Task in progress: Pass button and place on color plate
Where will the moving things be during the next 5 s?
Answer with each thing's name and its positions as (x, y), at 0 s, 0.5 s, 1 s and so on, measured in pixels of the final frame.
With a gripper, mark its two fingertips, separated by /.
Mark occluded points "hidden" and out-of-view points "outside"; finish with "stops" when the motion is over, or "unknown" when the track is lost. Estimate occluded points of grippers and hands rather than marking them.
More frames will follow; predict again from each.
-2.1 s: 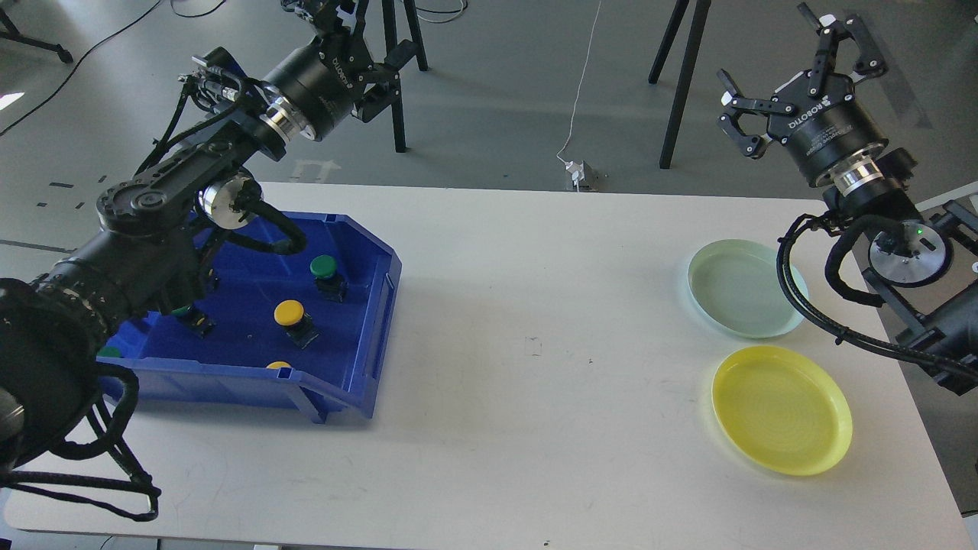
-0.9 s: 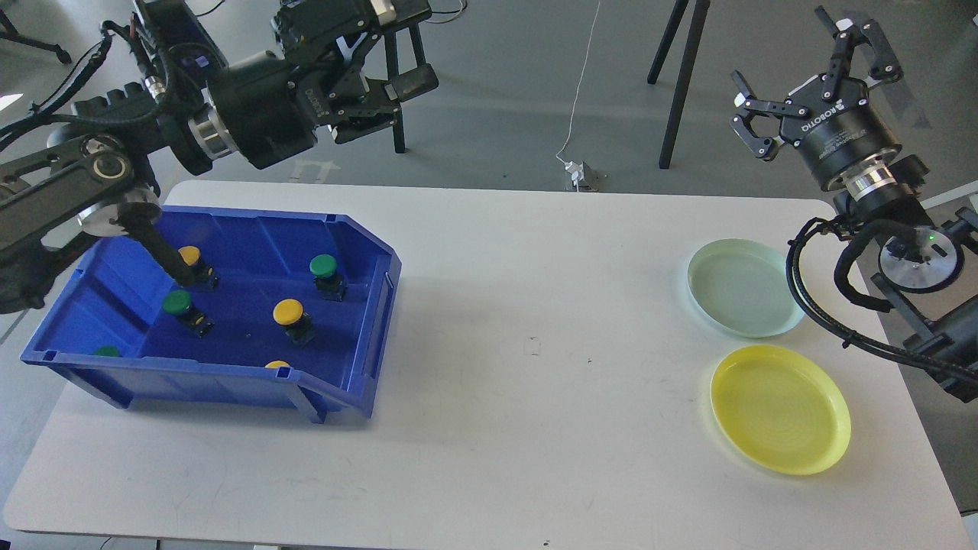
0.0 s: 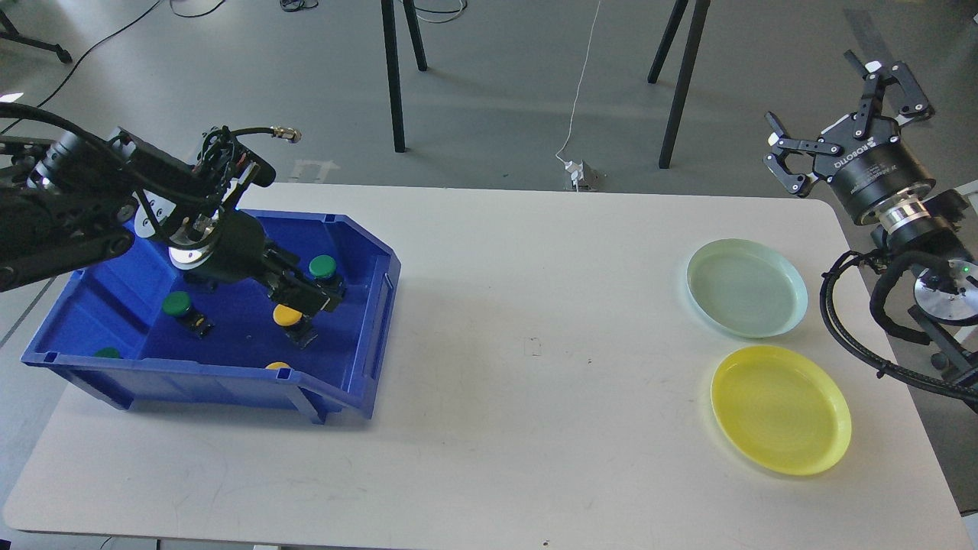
yellow push button: (295, 322) (295, 322) (297, 322) (298, 322) (298, 322) (296, 324) (283, 339) stops
robot's left gripper: (325, 300)/(285, 265) (301, 310)/(259, 278) (302, 325)/(260, 294) (303, 329)/(262, 300) (304, 323)/(273, 300) (298, 319)/(281, 305) (299, 318)/(287, 308) (305, 319)/(281, 299) (315, 314)/(280, 289) (304, 327)/(269, 302) (293, 339)/(258, 315)
robot's right gripper: (846, 55)/(772, 111) (846, 64)/(772, 119) (845, 77)/(773, 131) (846, 85)/(775, 137) (849, 98)/(778, 150) (848, 104)/(778, 155) (845, 107)/(776, 157) (844, 115)/(775, 165) (845, 115)/(777, 165) (843, 121)/(775, 171) (842, 125)/(774, 175)

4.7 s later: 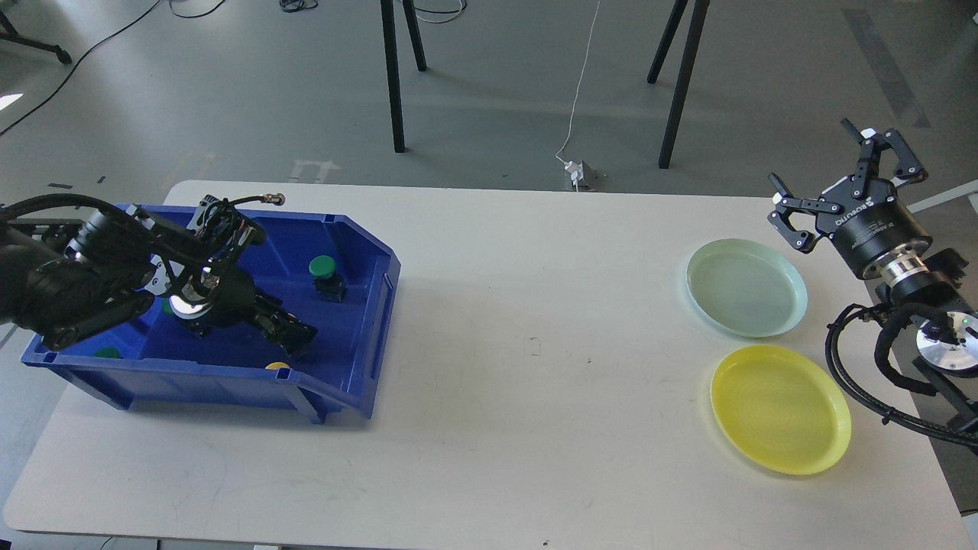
yellow push button: (289, 336) (290, 335) (290, 335) (290, 335) (288, 329) (281, 272) (386, 182) (489, 148) (510, 148) stops
robot's left gripper: (302, 332)/(267, 308) (290, 341)/(258, 319) (292, 337)/(265, 318) (289, 331)/(270, 318) (285, 328)/(276, 322) (265, 261)/(255, 256) (344, 179)/(336, 180) (500, 134)/(498, 146) (488, 142)/(489, 155) stops
robot's right gripper: (843, 122)/(776, 172) (841, 131)/(774, 180) (839, 137)/(773, 185) (841, 137)/(775, 185) (842, 137)/(776, 185) (842, 151)/(777, 198) (860, 137)/(790, 183) (700, 99)/(666, 164) (620, 65)/(581, 136) (554, 90)/(530, 159) (544, 86)/(521, 153)

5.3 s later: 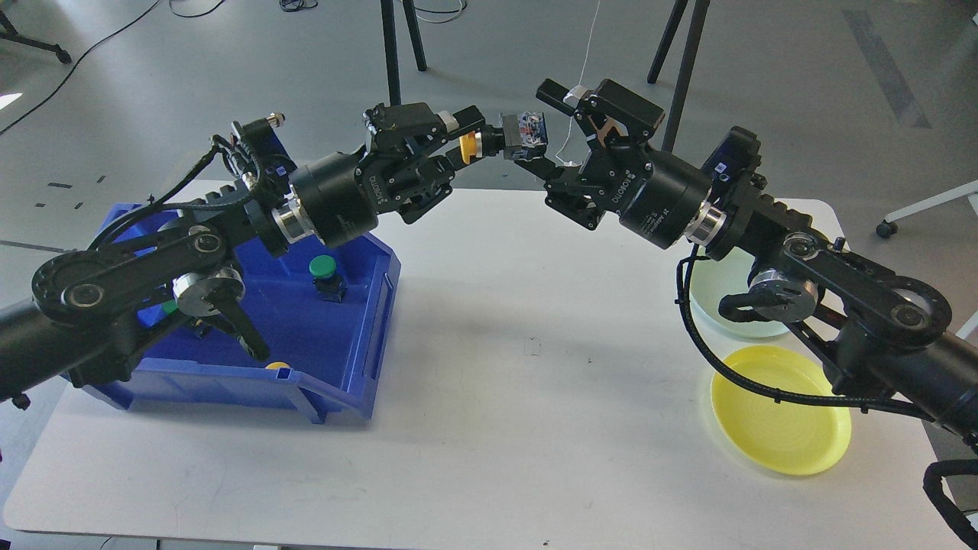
yellow push button: (504, 141) (504, 142) (504, 144) (534, 147) (635, 175) (793, 345) (835, 422) (820, 420) stops
robot's left gripper: (479, 137)/(480, 151) (480, 139)/(481, 152) (481, 142)/(482, 157) (474, 132)/(479, 184) (473, 125)/(479, 181) (472, 126)/(478, 183) (472, 126)/(478, 184) (472, 126)/(478, 184) (407, 166)/(400, 209) (243, 264)/(198, 247) (206, 297)/(156, 282)
robot's right gripper: (536, 92)/(517, 147) (525, 110)/(513, 149) (513, 134)/(513, 134) (514, 131)/(514, 132) (649, 156)/(649, 157) (805, 344)/(805, 344) (853, 421)/(833, 435) (846, 410)/(808, 434) (859, 304)/(789, 346) (841, 170)/(766, 226) (839, 180)/(766, 236)

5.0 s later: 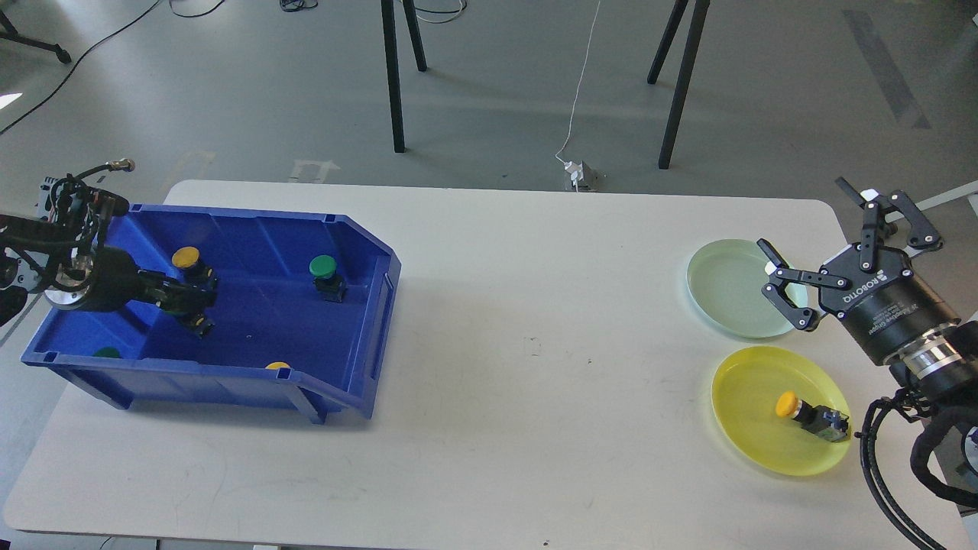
green push button: (186, 313) (186, 313) (186, 313) (187, 313) (190, 314) (190, 315) (192, 314) (205, 293) (272, 193) (382, 100) (462, 141)
robot's left gripper: (204, 299)/(153, 284) (200, 311)/(148, 298) (198, 310)/(145, 298) (199, 315)/(151, 304) (198, 314)/(154, 305) (193, 311)/(161, 304) (183, 309)/(172, 306) (185, 294)/(177, 292) (235, 180)/(228, 182) (424, 111)/(424, 120) (447, 138)/(447, 147)
robot's right gripper: (839, 181)/(765, 236) (836, 186)/(764, 241) (834, 195)/(763, 249) (834, 196)/(763, 250) (834, 204)/(763, 258) (835, 208)/(764, 261) (832, 210)/(762, 264) (832, 212)/(762, 265) (830, 214)/(761, 267) (815, 157)/(756, 219) (629, 110)/(595, 176)

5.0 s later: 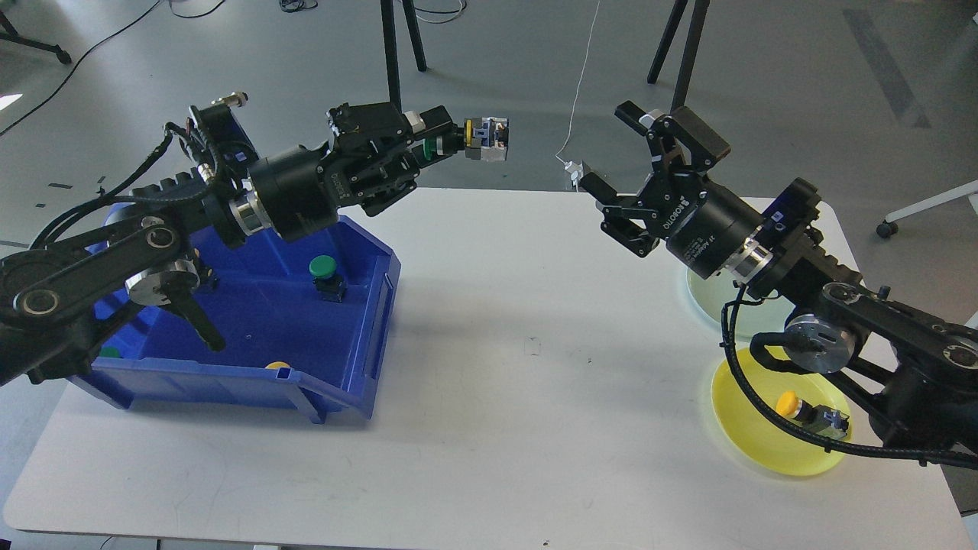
green push button: (465, 142) (462, 140) (458, 137) (455, 134) (454, 134) (454, 135) (454, 137) (545, 127) (716, 158) (826, 250) (769, 280)
robot's left gripper: (447, 138)/(447, 147) (441, 134)/(441, 143) (437, 132)/(438, 142) (437, 132)/(438, 141) (436, 132)/(437, 141) (436, 132)/(437, 142) (427, 123)/(431, 168) (428, 122)/(434, 170) stops
robot's right gripper: (623, 110)/(590, 175) (524, 99)/(501, 166) (497, 88)/(476, 155) (469, 99)/(457, 149) (472, 100)/(462, 143) (467, 107)/(460, 135) (465, 113)/(461, 133) (488, 119)/(485, 131) (779, 153)/(770, 160) (846, 247)/(836, 249) (783, 280)/(766, 289)

